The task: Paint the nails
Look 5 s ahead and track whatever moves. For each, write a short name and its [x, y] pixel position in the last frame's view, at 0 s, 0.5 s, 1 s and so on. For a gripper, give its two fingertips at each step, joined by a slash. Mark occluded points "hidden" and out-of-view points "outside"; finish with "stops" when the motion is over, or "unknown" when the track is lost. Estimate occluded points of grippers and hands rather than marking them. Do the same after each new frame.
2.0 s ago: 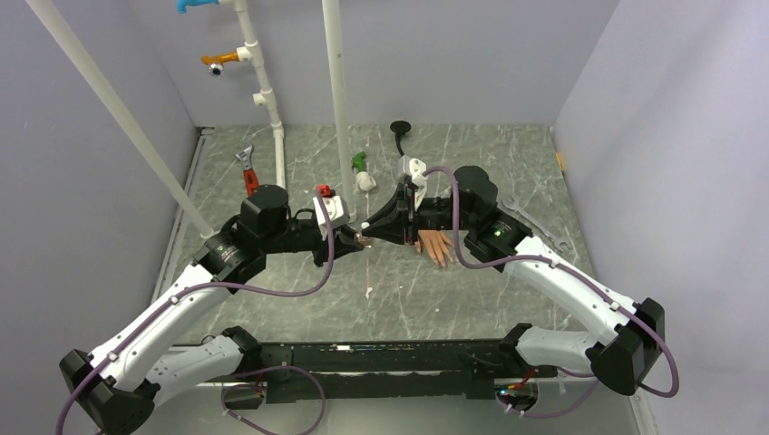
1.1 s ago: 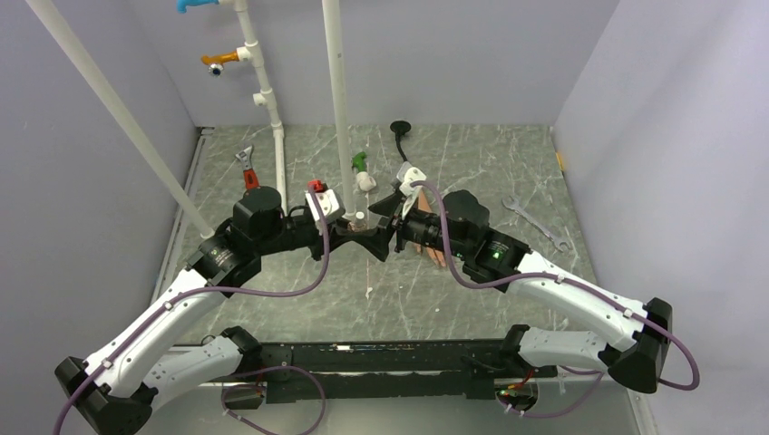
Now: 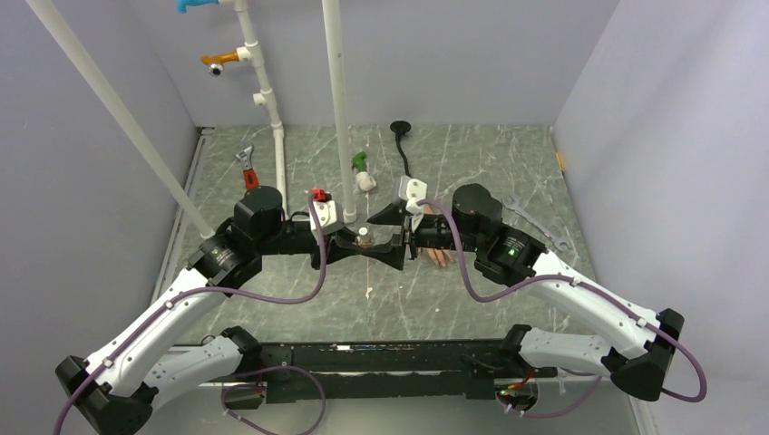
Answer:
robot's left gripper: [363, 244]/[364, 249] [364, 248]/[365, 254] [364, 249]/[365, 254] [362, 239]/[363, 244] [359, 232]/[361, 237] [357, 229]/[359, 233] [356, 228]/[358, 233] [365, 244]/[366, 250] stops
robot's right gripper: [361, 250]/[367, 221] [358, 244]/[360, 231] [360, 242]/[361, 236] [361, 228]/[363, 223] [359, 219]/[362, 215] [355, 225]/[363, 214] [356, 243]/[373, 209] [376, 243]/[379, 215] [370, 245]/[371, 224] [367, 239]/[367, 232] [363, 240]/[364, 233]

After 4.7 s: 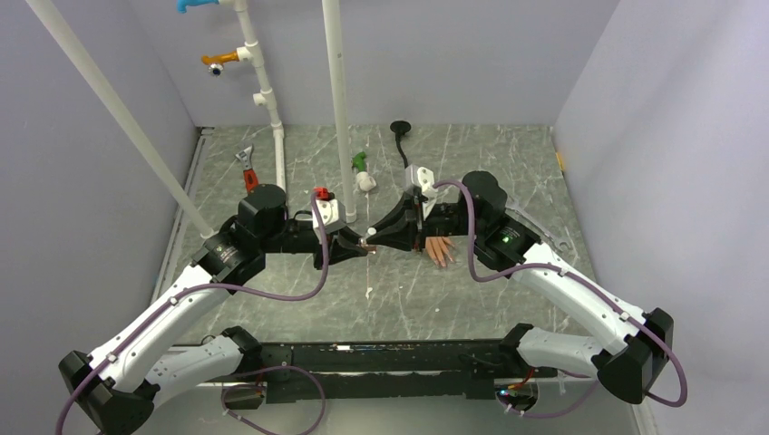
nail polish bottle with white cap: [369, 242] [364, 240] [362, 235] [360, 229] [359, 226] [363, 236] [365, 243] [365, 244] [364, 239] [360, 230] [360, 225]
robot's left gripper: [366, 245]/[367, 251] [361, 244]/[362, 249] [355, 236]/[357, 241] [352, 231]/[354, 236] [356, 233]/[358, 238] [364, 247]/[365, 252] [364, 247]/[365, 253] [364, 247]/[364, 253] [362, 241]/[363, 246] [359, 233]/[360, 238] [356, 228]/[358, 233]
robot's right gripper: [367, 238]/[367, 232] [361, 238]/[362, 232] [354, 228]/[356, 222] [344, 231]/[356, 213] [357, 250]/[369, 214] [359, 256]/[365, 224] [362, 243]/[366, 225] [362, 241]/[363, 235] [362, 234]/[363, 228] [359, 224]/[362, 219] [354, 238]/[369, 211]

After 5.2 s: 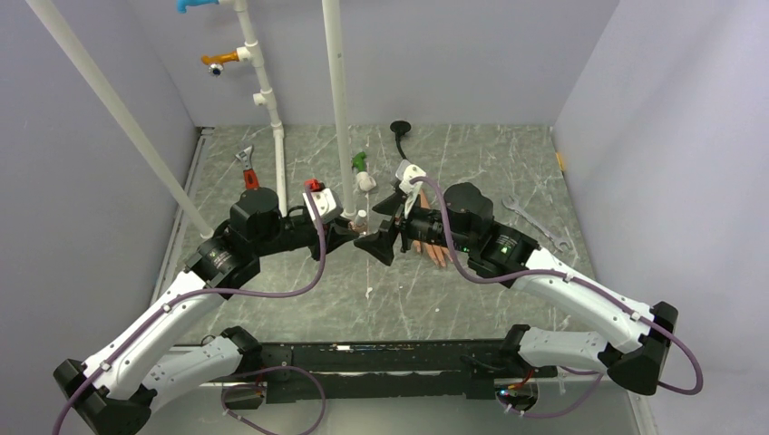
nail polish bottle with white cap: [359, 222] [365, 238] [366, 243] [367, 244] [365, 243] [363, 243] [360, 243] [357, 244] [356, 249] hidden hidden
robot's left gripper: [356, 228]/[358, 233] [361, 242]/[362, 247] [363, 247]/[364, 252] [364, 250]/[364, 255] [363, 236]/[366, 262] [340, 208]/[357, 246] [284, 182]/[321, 203] [267, 181]/[307, 198] stops
robot's right gripper: [355, 240]/[373, 208] [370, 254]/[379, 218] [368, 258]/[370, 241] [368, 254]/[369, 245] [367, 251]/[368, 242] [375, 239]/[379, 231] [370, 245]/[375, 240] [358, 253]/[363, 249] [356, 253]/[361, 249] [349, 258]/[366, 245] [351, 259]/[376, 239]

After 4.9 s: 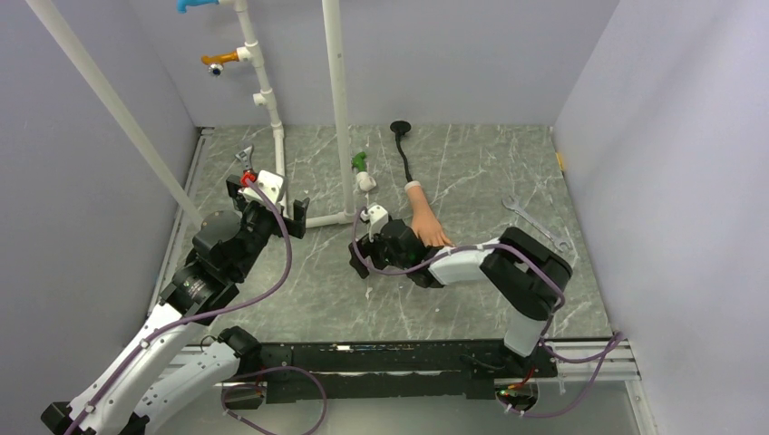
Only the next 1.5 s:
robot's right gripper: [351, 262]/[374, 244] [365, 241]/[394, 221] [387, 253]/[417, 235] [399, 257]/[430, 245]

